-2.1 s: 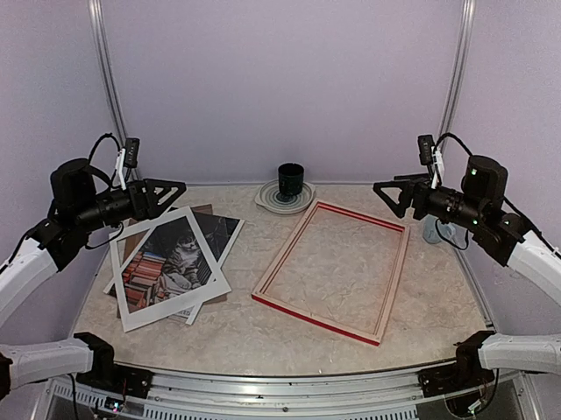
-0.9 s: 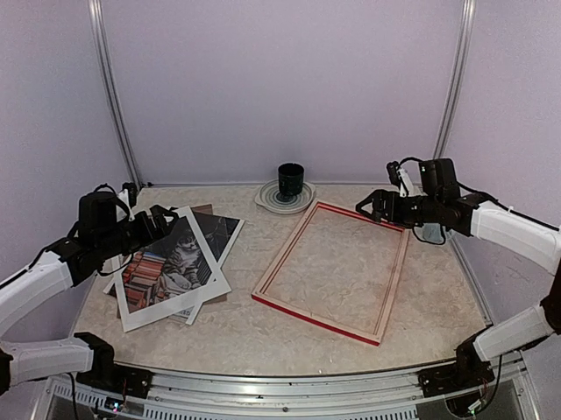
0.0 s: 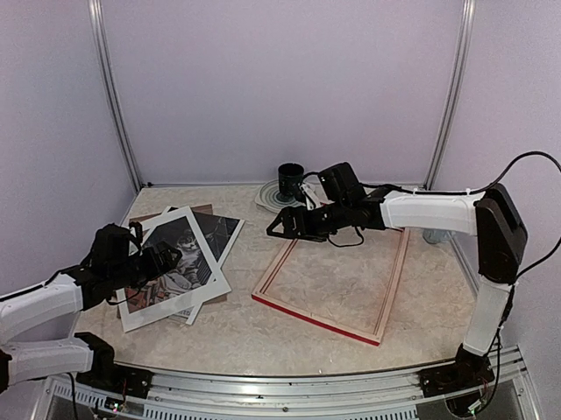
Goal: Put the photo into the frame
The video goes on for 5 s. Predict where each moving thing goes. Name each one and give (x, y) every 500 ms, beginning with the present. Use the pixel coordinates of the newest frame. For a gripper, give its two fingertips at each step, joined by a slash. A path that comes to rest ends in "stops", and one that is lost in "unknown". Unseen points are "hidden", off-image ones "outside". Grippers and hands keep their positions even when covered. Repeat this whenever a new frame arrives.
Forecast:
robot's left gripper: (156, 267)/(180, 253) (162, 275)/(186, 262) (166, 279)/(190, 268) (171, 283)/(195, 273) (173, 285)/(197, 275) (181, 287)/(206, 278) (184, 287)/(209, 279) (184, 287)/(209, 279) (185, 287)/(210, 279) (187, 288)/(211, 280) (185, 283)/(209, 274)
robot's right gripper: (268, 233)/(292, 236) (227, 246)/(253, 248) (221, 251)/(248, 256) (219, 256)/(245, 264) (215, 256)/(240, 266) (212, 257)/(236, 268) (210, 257)/(232, 270) (211, 257)/(230, 271) (218, 262)/(229, 271) (223, 270)/(227, 274) (225, 272)/(226, 272)

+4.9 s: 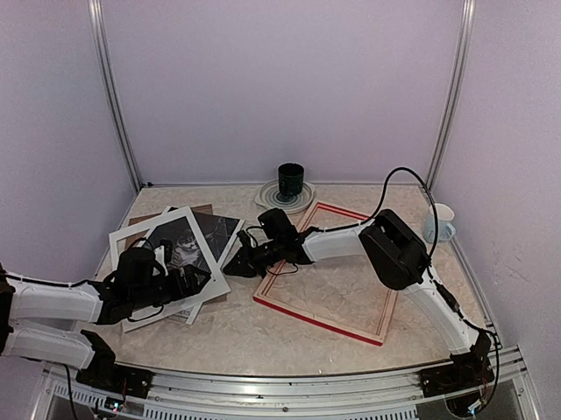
clear acrylic sheet: (171, 262) (172, 257) (182, 251) (211, 250) (248, 251) (281, 252) (312, 253) (326, 259) (334, 263) stops
white mat board: (163, 266) (163, 266) (163, 266) (166, 266) (170, 266) (173, 267) stops
robot's left gripper: (186, 284)/(209, 275) (183, 274)/(205, 265) (173, 269)/(196, 259) (164, 268)/(188, 258) (158, 247)/(183, 237) (155, 236)/(182, 229) (142, 227)/(170, 221) stops
robot's right gripper: (225, 272)/(226, 273) (225, 265)/(225, 265) (233, 257)/(233, 257) (257, 260)/(257, 260) (294, 265)/(294, 265) (319, 264)/(319, 264) (351, 262)/(351, 262) (360, 274)/(360, 274) (369, 282)/(369, 282) stops

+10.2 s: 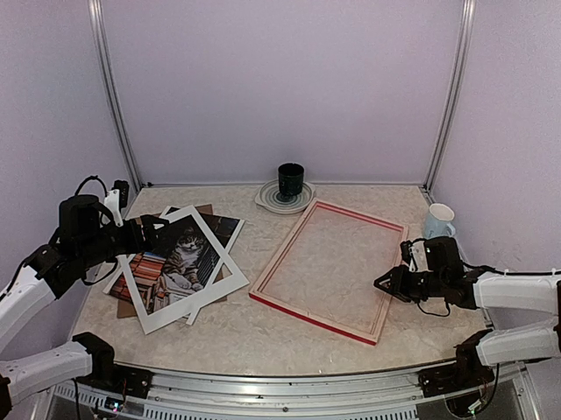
robot's right gripper: (375, 283)/(382, 286) (376, 284)/(384, 288) (376, 287)/(385, 291) (377, 288)/(386, 293) (376, 286)/(385, 291) (378, 279)/(387, 287) (381, 273)/(388, 286) (382, 272)/(385, 292) (380, 274)/(381, 298) (382, 266)/(381, 290) (378, 264)/(378, 287)

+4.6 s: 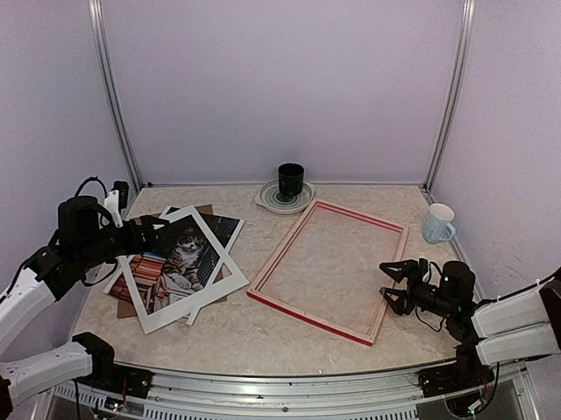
robot's right gripper: (381, 265)/(381, 289) (378, 263)/(378, 286) (372, 259)/(374, 280) (372, 250)/(376, 273) (375, 250)/(381, 273) (378, 263)/(379, 269) (378, 262)/(378, 262) (376, 263)/(376, 263) (374, 265)/(374, 265) (372, 265)/(372, 265) (370, 268)/(370, 268)

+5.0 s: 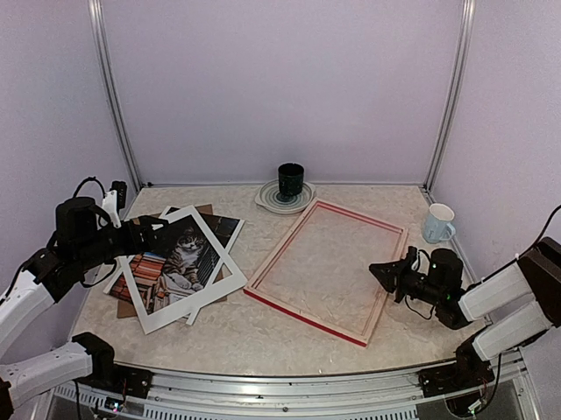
robot's right gripper: (370, 267)/(370, 267) (370, 267)/(370, 267) (369, 270)/(369, 270) (369, 268)/(369, 268) (367, 269)/(367, 269) (366, 270)/(366, 270) (366, 270)/(366, 270) (365, 271)/(365, 271) (365, 274)/(365, 274) (363, 278)/(363, 278) (359, 279)/(361, 286)

